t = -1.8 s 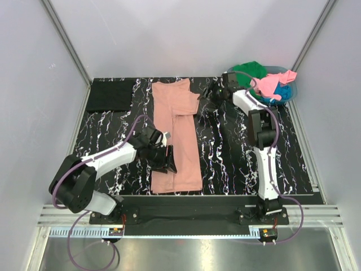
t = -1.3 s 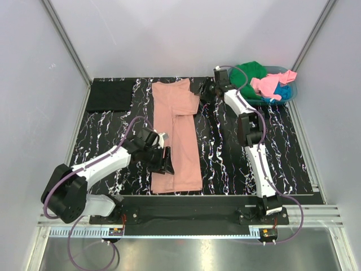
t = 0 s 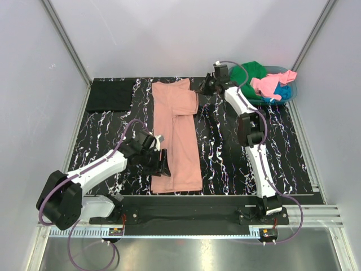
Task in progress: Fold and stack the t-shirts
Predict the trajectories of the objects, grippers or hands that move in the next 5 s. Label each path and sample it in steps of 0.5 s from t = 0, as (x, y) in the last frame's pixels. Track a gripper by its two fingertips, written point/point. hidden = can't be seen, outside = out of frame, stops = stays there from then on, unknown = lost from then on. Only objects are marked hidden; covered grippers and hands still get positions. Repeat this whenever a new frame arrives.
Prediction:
robot's left gripper: (161, 175)/(170, 175) (161, 175)/(170, 174) (159, 176)/(169, 175) (160, 176)/(169, 176) (160, 176)/(169, 175) (160, 175)/(169, 175) (161, 126)/(171, 123) (171, 101)/(178, 97) (170, 98)/(177, 94) (172, 101)/(177, 98) (175, 96)/(176, 95)
robot's right gripper: (195, 92)/(195, 92) (182, 93)/(182, 93) (176, 97)/(176, 97) (175, 105)/(179, 108) (193, 99)/(194, 99) (193, 105)/(199, 109) (192, 111)/(197, 115) stops

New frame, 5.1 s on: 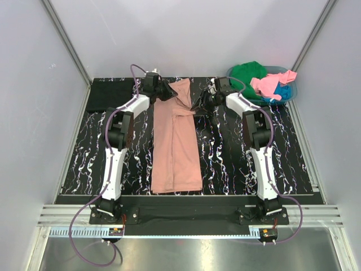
robot's left gripper: (175, 94)/(176, 94) (173, 87)/(173, 86) (171, 97)/(175, 93) (171, 99)/(177, 95) (176, 99)/(179, 97) (177, 88)/(177, 88) (171, 90)/(171, 90) stops
robot's right gripper: (191, 111)/(195, 114) (190, 114)/(191, 115) (189, 111)/(191, 111) (191, 118)/(194, 118) (191, 116)/(193, 116) (189, 116)/(191, 116) (184, 117)/(193, 118) (186, 103)/(192, 105) (185, 105)/(191, 108) (186, 107)/(190, 110) (191, 109)/(191, 109)

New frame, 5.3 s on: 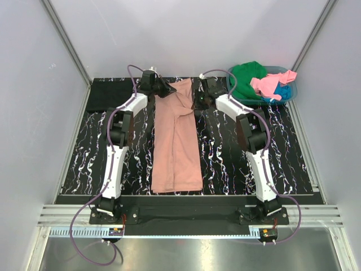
robot's right gripper: (192, 109)/(193, 109) (187, 111)/(189, 110) (184, 112)/(186, 111) (178, 115)/(184, 114) (194, 95)/(199, 98) (187, 98)/(192, 103) (186, 101)/(192, 106) (184, 102)/(190, 108) (182, 102)/(187, 107) (178, 103)/(184, 108) (178, 105)/(184, 109)

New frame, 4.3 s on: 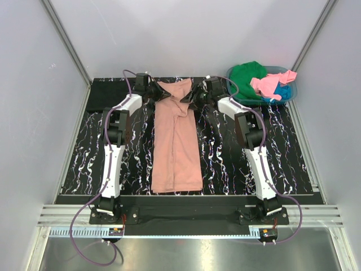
robot's left gripper: (170, 94)/(170, 94) (170, 94)/(170, 94) (168, 96)/(171, 93) (161, 95)/(165, 89) (161, 95)/(165, 91) (146, 119)/(154, 115) (147, 180)/(157, 175) (151, 189)/(158, 185) (154, 188)/(158, 186) stops
robot's right gripper: (181, 102)/(186, 107) (178, 105)/(184, 109) (176, 102)/(183, 105) (172, 104)/(179, 107) (173, 112)/(180, 115) (183, 109)/(195, 111) (201, 165)/(211, 169) (202, 177)/(209, 180) (200, 182)/(206, 185) (198, 184)/(202, 187) (201, 187)/(201, 187)

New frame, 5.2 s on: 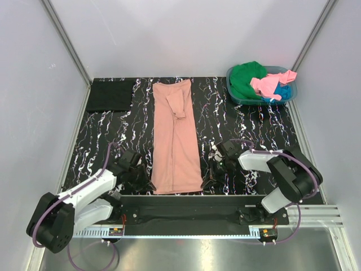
dusty pink printed t-shirt: (175, 139) (175, 127) (174, 118) stops
robot's left gripper: (155, 189)/(155, 189) (157, 148)/(157, 148) (158, 129)/(159, 129) (157, 122)/(158, 122) (151, 123)/(156, 120) (158, 119)/(161, 118) (163, 146)/(165, 145) (158, 146)/(161, 144) (159, 138)/(162, 136) (161, 119)/(164, 117) (156, 118)/(160, 115)
robot's right gripper: (202, 187)/(202, 187) (192, 140)/(192, 140) (193, 125)/(193, 125) (194, 120)/(194, 120) (191, 115)/(195, 117) (193, 118)/(198, 121) (188, 144)/(188, 144) (190, 139)/(190, 139) (187, 137)/(187, 137) (188, 114)/(188, 114) (192, 117)/(192, 117)

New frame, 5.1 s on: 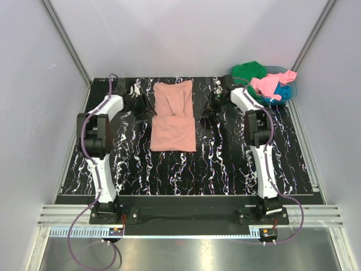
dusty pink printed t-shirt: (173, 117) (173, 117) (173, 117) (173, 117) (173, 117) (174, 121) (176, 137) (178, 147) (178, 138) (179, 131) (179, 129)
robot's left gripper: (150, 118)/(156, 114) (143, 160)/(152, 155) (148, 157)/(155, 151) (152, 151)/(157, 144) (154, 149)/(156, 147) (155, 149)/(155, 149) (156, 173)/(156, 173) (154, 178)/(154, 178) (156, 139)/(156, 138) (152, 114)/(159, 109) (149, 100)/(158, 96)
robot's right gripper: (200, 115)/(201, 116) (194, 147)/(204, 151) (192, 148)/(199, 153) (192, 146)/(198, 151) (193, 147)/(196, 150) (194, 149)/(194, 149) (203, 170)/(203, 170) (209, 177)/(209, 177) (204, 135)/(204, 135) (193, 103)/(197, 105) (201, 103)/(209, 107)

